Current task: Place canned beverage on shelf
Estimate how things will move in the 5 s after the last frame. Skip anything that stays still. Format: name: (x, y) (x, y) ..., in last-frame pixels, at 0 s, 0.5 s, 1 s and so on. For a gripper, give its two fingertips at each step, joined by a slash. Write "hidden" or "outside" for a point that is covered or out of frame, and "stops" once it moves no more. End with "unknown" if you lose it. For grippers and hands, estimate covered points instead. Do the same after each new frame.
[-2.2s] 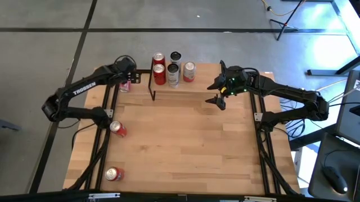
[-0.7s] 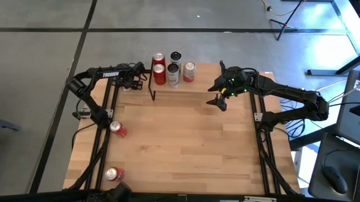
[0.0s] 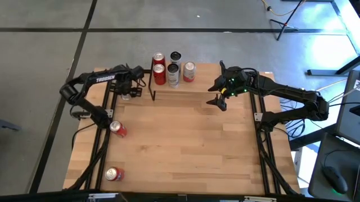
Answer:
silver and pink can: (125, 91) (124, 98) (125, 104) (134, 101) (147, 100) (159, 100) (167, 103) (168, 104) (171, 113) (175, 123) (175, 129)
robot's left gripper: (121, 95)/(130, 96) (121, 101)/(130, 103) (121, 107)/(130, 109) (127, 107)/(134, 110) (143, 104)/(145, 110) (156, 102)/(160, 112) (164, 105)/(167, 115) (164, 106)/(168, 116) (161, 106)/(165, 118) (153, 117)/(154, 130) (153, 120)/(155, 132)
robot's right gripper: (206, 102)/(208, 91) (206, 102)/(208, 91) (206, 102)/(208, 91) (205, 101)/(207, 91) (185, 108)/(187, 99) (172, 106)/(175, 100) (166, 102)/(170, 96) (166, 97)/(169, 92) (167, 103)/(170, 95) (170, 122)/(173, 113) (163, 131)/(167, 122)

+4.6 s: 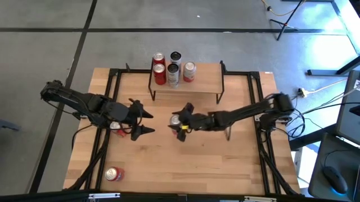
silver and pink can: (176, 125) (174, 130) (173, 134) (173, 134) (173, 134) (174, 135) (174, 136) (176, 138) stops
robot's left gripper: (153, 118)/(155, 130) (154, 120)/(155, 132) (154, 120)/(155, 132) (155, 119)/(161, 129) (162, 119)/(168, 129) (162, 131)/(165, 143) (164, 117)/(170, 127) (166, 128)/(170, 140) (163, 122)/(168, 133) (171, 125)/(175, 137) (169, 132)/(171, 144)
robot's right gripper: (169, 124)/(172, 115) (164, 131)/(167, 122) (163, 134)/(167, 121) (184, 146)/(184, 135) (177, 154)/(176, 143) (183, 145)/(183, 134) (177, 154)/(176, 143) (184, 147)/(184, 136) (184, 158)/(185, 147) (180, 156)/(181, 145) (184, 149)/(185, 139)

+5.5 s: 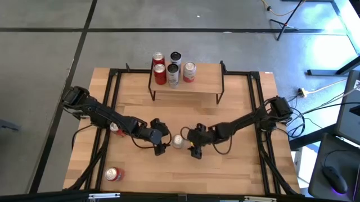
silver and pink can: (178, 141) (178, 140) (178, 140) (178, 140) (178, 140) (180, 130) (184, 108) (188, 86) (190, 79) stops
robot's left gripper: (168, 133)/(170, 145) (167, 134)/(169, 146) (167, 137)/(169, 149) (170, 136)/(171, 148) (173, 136)/(173, 149) (168, 134)/(168, 147) (164, 124)/(165, 137) (164, 124)/(166, 137) (164, 123)/(166, 136) (164, 123)/(166, 136) (163, 127)/(163, 140)
robot's right gripper: (188, 149)/(190, 139) (182, 144)/(188, 134) (181, 151)/(186, 137) (180, 148)/(185, 136) (173, 144)/(178, 132) (173, 139)/(177, 130) (179, 108)/(185, 100) (183, 81)/(191, 76) (183, 79)/(191, 75) (180, 79)/(193, 73) (188, 86)/(197, 78)

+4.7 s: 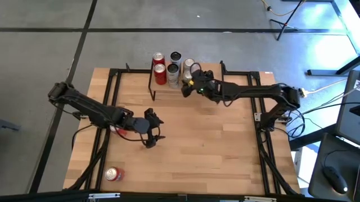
red Fanta can: (118, 129) (118, 129) (118, 129) (119, 129) (119, 129) (120, 129) (139, 135) (164, 144) (170, 148) stops
robot's left gripper: (164, 124)/(165, 137) (159, 128)/(159, 140) (128, 115)/(133, 127) (112, 115)/(122, 123) (111, 121)/(121, 129) (114, 127)/(122, 134) (134, 128)/(134, 137) (164, 136)/(160, 145) (170, 146)/(165, 155) (170, 143)/(164, 157) (156, 146)/(157, 163)
robot's right gripper: (183, 80)/(194, 73) (188, 100)/(195, 90) (188, 122)/(194, 110) (188, 123)/(194, 111) (188, 123)/(194, 111) (187, 122)/(193, 111) (195, 139)/(197, 126) (210, 152)/(211, 139) (212, 157)/(212, 144) (212, 159)/(211, 146) (196, 160)/(198, 147)

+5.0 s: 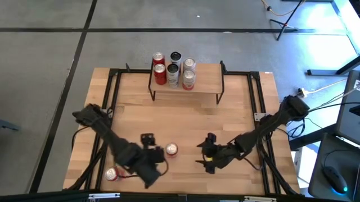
red Fanta can: (172, 150) (172, 150) (172, 150) (173, 149) (181, 135) (197, 102) (210, 75) (207, 73) stops
robot's left gripper: (156, 146)/(157, 163) (148, 146)/(150, 161) (163, 146)/(160, 160) (168, 147)/(164, 162) (154, 152)/(149, 166) (151, 145)/(148, 160) (153, 140)/(152, 155) (155, 136)/(155, 150) (156, 134)/(157, 148) (156, 134)/(157, 148) (160, 136)/(159, 150)
robot's right gripper: (196, 160)/(198, 147) (180, 158)/(184, 146) (173, 157)/(177, 145) (166, 152)/(170, 142) (168, 146)/(172, 137) (188, 99)/(196, 92) (202, 71)/(211, 66) (201, 65)/(209, 61) (197, 68)/(206, 64) (197, 64)/(207, 57) (187, 92)/(192, 80)

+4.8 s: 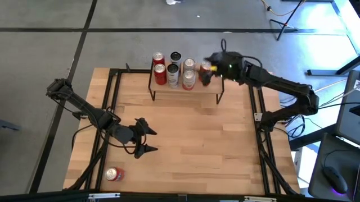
red soda can: (115, 174) (115, 174) (115, 174) (115, 174) (115, 172) (116, 168) (117, 166) (117, 164) (119, 164) (120, 166) (123, 169)
robot's left gripper: (157, 135)/(158, 149) (159, 143)/(157, 157) (129, 158)/(125, 174) (111, 164)/(108, 180) (111, 163)/(109, 179) (113, 164)/(110, 180) (110, 165)/(110, 180) (111, 158)/(121, 166) (112, 162)/(121, 171) (113, 162)/(122, 172) (113, 167)/(118, 175)
robot's right gripper: (196, 68)/(204, 59) (182, 125)/(186, 112) (177, 144)/(182, 131) stops

